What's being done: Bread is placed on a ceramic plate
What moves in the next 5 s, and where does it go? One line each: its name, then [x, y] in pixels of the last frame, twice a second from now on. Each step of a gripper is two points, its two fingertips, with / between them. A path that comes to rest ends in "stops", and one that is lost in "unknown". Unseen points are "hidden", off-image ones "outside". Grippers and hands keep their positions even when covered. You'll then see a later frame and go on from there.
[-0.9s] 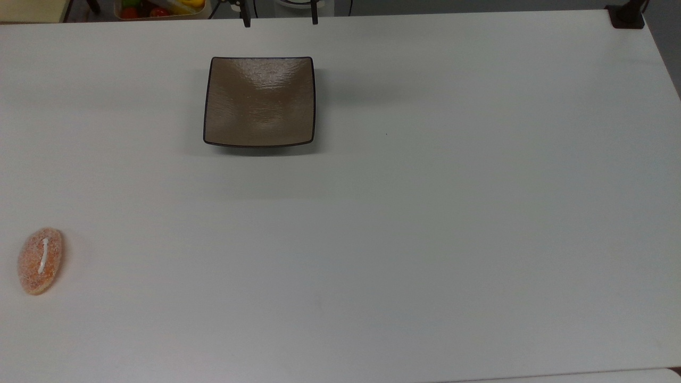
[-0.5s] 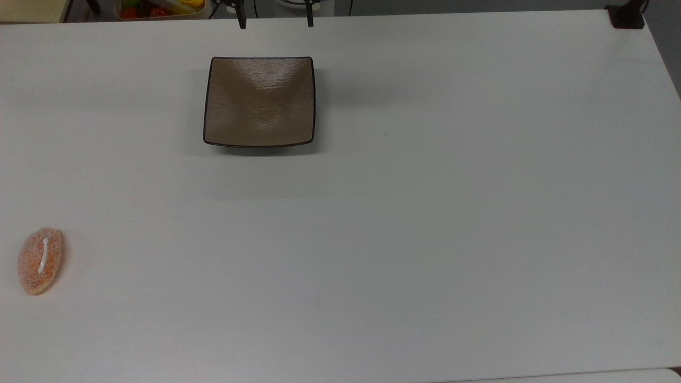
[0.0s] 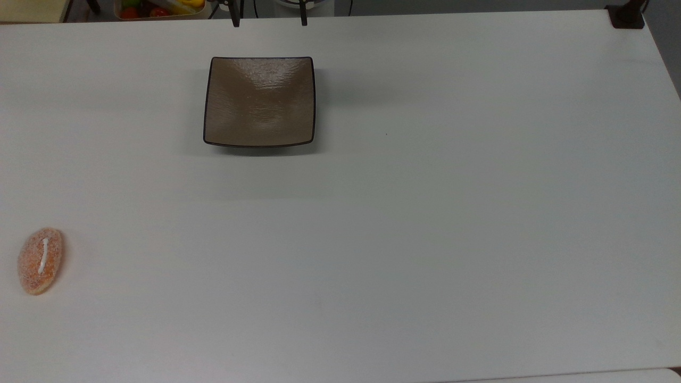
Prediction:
gripper: [240, 23]/[301, 22] [226, 26]/[287, 25] [187, 67]/[248, 69] [97, 125]/[160, 133] [36, 186]/[94, 197] [21, 229]/[75, 242] [16, 248]/[68, 261] [3, 243]/[55, 258] [14, 249]/[63, 263] [28, 259]/[51, 265] [23, 253]/[42, 257]

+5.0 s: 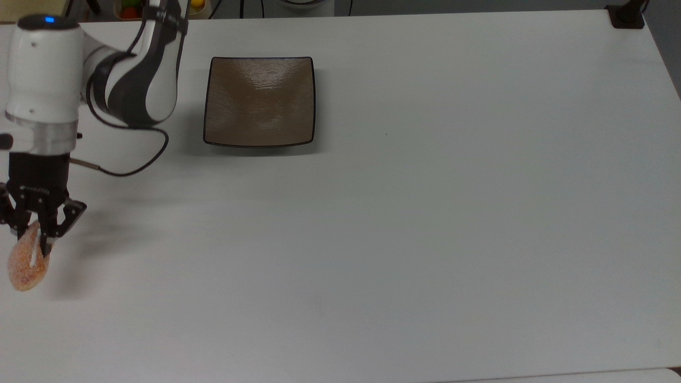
oval bread roll: [31, 255] [66, 189] [163, 115] [244, 88] [268, 103] [275, 109] stops
gripper: [22, 250]/[41, 255] [48, 181]/[70, 184] [154, 96]/[174, 96] [244, 79]/[262, 78] [261, 103]/[277, 103] [263, 107]/[282, 107] [249, 100]/[293, 102] [235, 66]/[286, 70] outside/[289, 4] outside outside

